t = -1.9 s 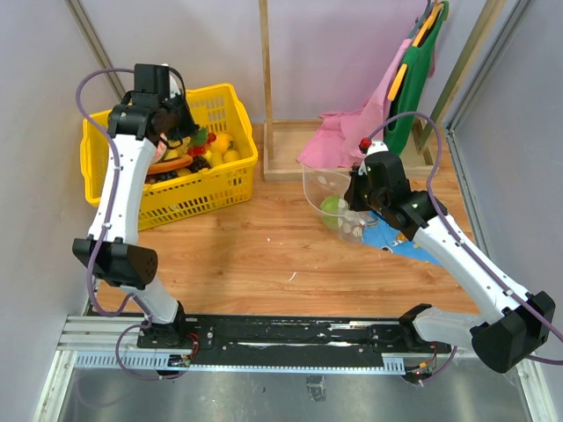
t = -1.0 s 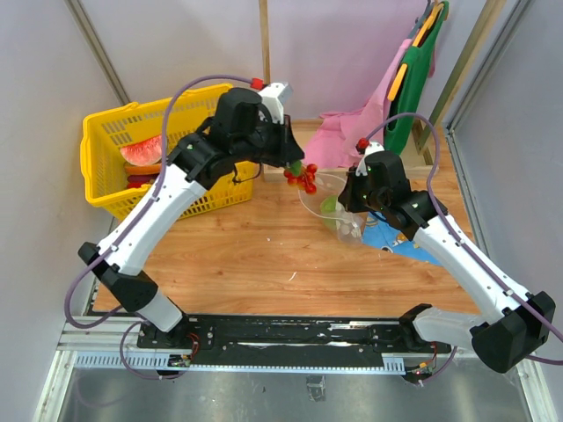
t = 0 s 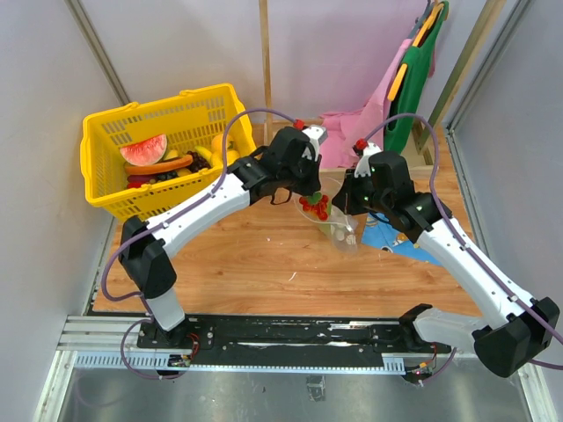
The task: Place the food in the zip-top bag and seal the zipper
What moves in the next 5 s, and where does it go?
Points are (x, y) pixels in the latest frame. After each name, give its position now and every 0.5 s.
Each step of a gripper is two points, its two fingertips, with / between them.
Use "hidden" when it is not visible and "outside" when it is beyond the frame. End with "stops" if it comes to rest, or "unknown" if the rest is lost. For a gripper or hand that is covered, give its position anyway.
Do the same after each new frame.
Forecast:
round green fruit: (331, 223) (330, 224) (330, 223) (330, 222) (331, 222) (319, 222) (327, 224) stops
robot's left gripper: (320, 187)/(320, 187) (310, 186)/(320, 189) (300, 187)/(315, 191) (280, 194)/(296, 195) (292, 204)/(293, 204) (305, 185)/(305, 185) (299, 193)/(299, 193) (287, 190)/(303, 190) (230, 154)/(258, 149) (175, 145)/(204, 135) (159, 176)/(186, 165)
robot's right gripper: (333, 201)/(334, 200) (332, 202)/(332, 201) (332, 201)/(332, 201) (332, 201)/(333, 201) (333, 200)/(334, 200) (352, 199)/(353, 199) (353, 197)/(354, 196) (350, 198)/(351, 197) stops

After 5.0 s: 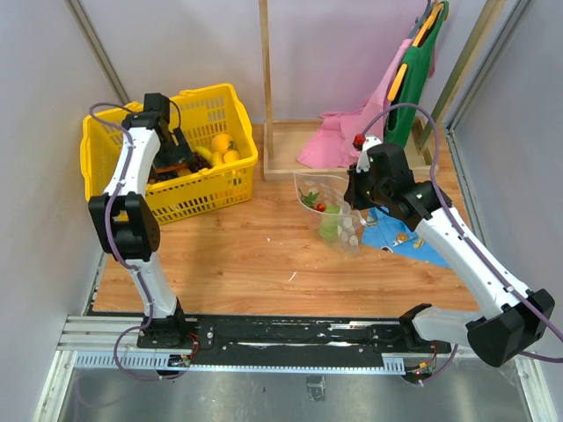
dark red apple: hidden hidden hidden hidden (178, 167) (178, 157) (208, 142) (271, 154) (310, 181) (317, 197) (319, 204)
robot's left gripper: (160, 178)/(186, 167) (175, 196)/(200, 186) (183, 206)/(208, 195) (184, 205)/(207, 194) (174, 185)/(198, 174) (165, 159)/(191, 146) (190, 134)/(217, 125) (257, 140)/(284, 142) (302, 163)/(325, 173) (313, 183)/(335, 195) (314, 189)/(337, 201)

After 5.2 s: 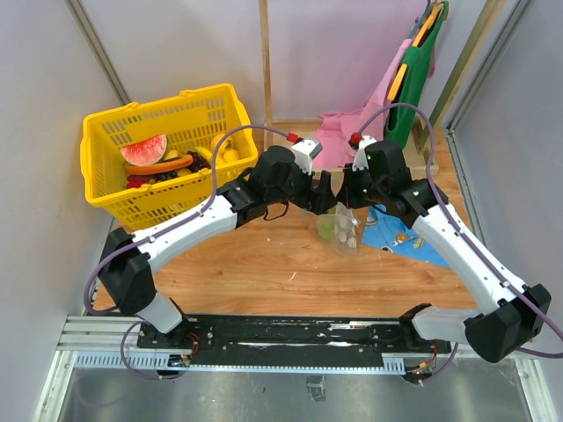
clear dotted zip-top bag: (330, 215) (330, 216) (330, 216) (329, 216) (320, 210) (328, 207) (323, 211) stops
red cherry tomato bunch with green leaves: hidden hidden hidden hidden (285, 207) (306, 203) (301, 209) (301, 211) (302, 213) hidden hidden
round green fruit: (331, 223) (332, 225) (334, 226) (333, 227) (311, 225) (331, 220) (327, 225) (327, 226) (328, 226) stops
dark red apple: (319, 204) (317, 208) (315, 212) (314, 214) (307, 212) (315, 211) (312, 216) (312, 214) stops
robot's left gripper: (313, 188)/(337, 201) (311, 186)/(336, 199) (289, 183)/(318, 191) (286, 201)/(295, 201) (301, 181)/(301, 181) (289, 186)/(289, 186) (290, 189)/(290, 189) (289, 189)/(289, 189) (291, 189)/(291, 189) (293, 191)/(296, 191) (271, 170)/(296, 171)
robot's right gripper: (338, 197)/(339, 197) (338, 197)/(339, 197) (339, 197)/(340, 197) (338, 200)/(339, 200) (350, 200)/(351, 200) (354, 192)/(355, 192) (348, 201)/(357, 198) (359, 194)/(360, 194) (369, 194)/(370, 194) (360, 200)/(361, 200) (354, 198)/(355, 198)

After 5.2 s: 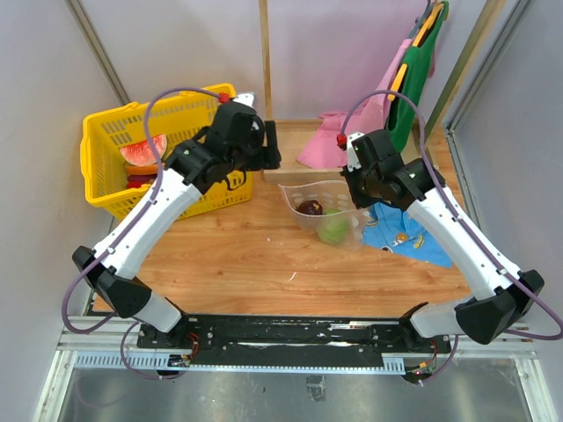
yellow-orange mango: hidden hidden hidden hidden hidden hidden hidden (201, 157) (222, 143) (267, 154) (298, 175)
robot's left gripper: (251, 158)/(279, 156) (189, 144)/(221, 134) (183, 159)/(208, 149) (196, 174)/(217, 166) (204, 186)/(226, 178) (204, 191)/(227, 183) (204, 186)/(221, 180) (194, 155)/(213, 148) (213, 129)/(232, 124) (268, 139)/(286, 141) (300, 165)/(315, 169)

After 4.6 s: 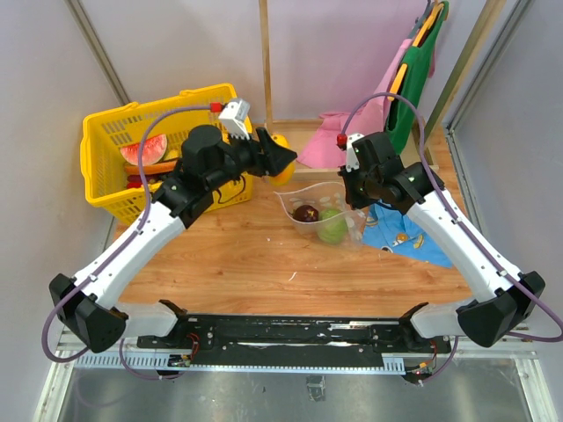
clear dotted zip-top bag: (324, 215) (325, 215) (326, 217) (327, 217) (327, 217) (326, 215) (324, 215) (318, 213) (307, 217) (320, 210) (319, 215)
red cherry tomato bunch with green leaves: hidden hidden hidden hidden hidden hidden hidden (274, 217) (267, 222) (290, 223) (288, 223)
round green fruit: (332, 226) (333, 227) (333, 227) (333, 228) (333, 228) (333, 228) (330, 228) (310, 232) (292, 236) (319, 230) (318, 225)
dark red apple: (305, 216) (306, 218) (305, 219) (304, 220) (304, 217) (305, 213) (303, 212) (290, 211) (282, 212) (301, 207) (297, 209)
yellow-orange mango: (281, 159) (304, 180) (317, 195) (323, 203) (324, 214) (325, 222) (325, 225) (319, 228) (315, 234) (337, 228) (333, 229)
robot's left gripper: (277, 149)/(295, 152) (304, 169)/(319, 173) (319, 185)/(334, 190) (320, 191)/(337, 196) (317, 195)/(339, 202) (291, 185)/(316, 189) (270, 207)/(286, 205) (289, 200)/(289, 200) (295, 186)/(295, 186) (289, 189)/(289, 189) (290, 194)/(290, 194)
robot's right gripper: (348, 200)/(348, 200) (345, 200)/(346, 200) (342, 202)/(342, 201) (341, 202)/(342, 202) (341, 202)/(342, 202) (341, 202)/(342, 202) (341, 203)/(341, 203) (343, 203)/(344, 203) (350, 209)/(351, 209) (343, 198)/(344, 198) (350, 212)/(350, 211)

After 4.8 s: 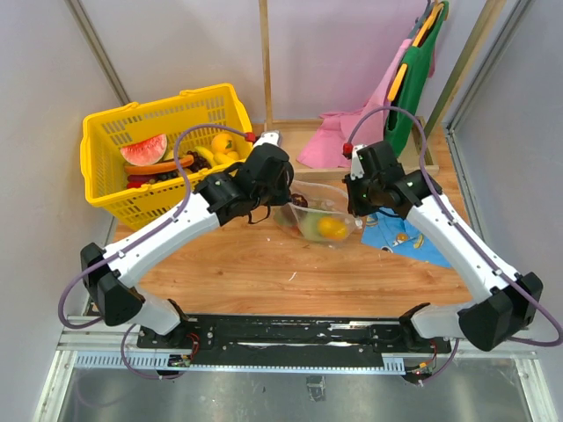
clear dotted zip-top bag: (318, 215) (322, 217) (325, 219) (327, 218) (329, 216) stops
red cherry tomato bunch with green leaves: (285, 222) (294, 225) (300, 227) hidden hidden hidden hidden hidden hidden hidden hidden
round green fruit: (315, 226) (324, 224) (331, 223) (335, 221) (340, 219) stops
dark red apple: (295, 207) (300, 212) (304, 216) (308, 216) (311, 215) (314, 215) (315, 219) stops
yellow-orange mango: (333, 228) (333, 232) (332, 235) (335, 234) (339, 232) (341, 232) (346, 232) stops
robot's left gripper: (289, 191)/(289, 191) (290, 193)/(290, 193) (289, 197)/(289, 197) (288, 197)/(288, 197) (289, 198)/(289, 198) (289, 196)/(289, 196) (274, 182)/(291, 181) (215, 147)/(243, 137) (197, 150)/(219, 134) (213, 162)/(229, 148) (218, 164)/(225, 157)
robot's right gripper: (350, 210)/(351, 209) (352, 199)/(353, 198) (354, 207)/(355, 207) (360, 196)/(361, 195) (356, 201)/(357, 200) stops

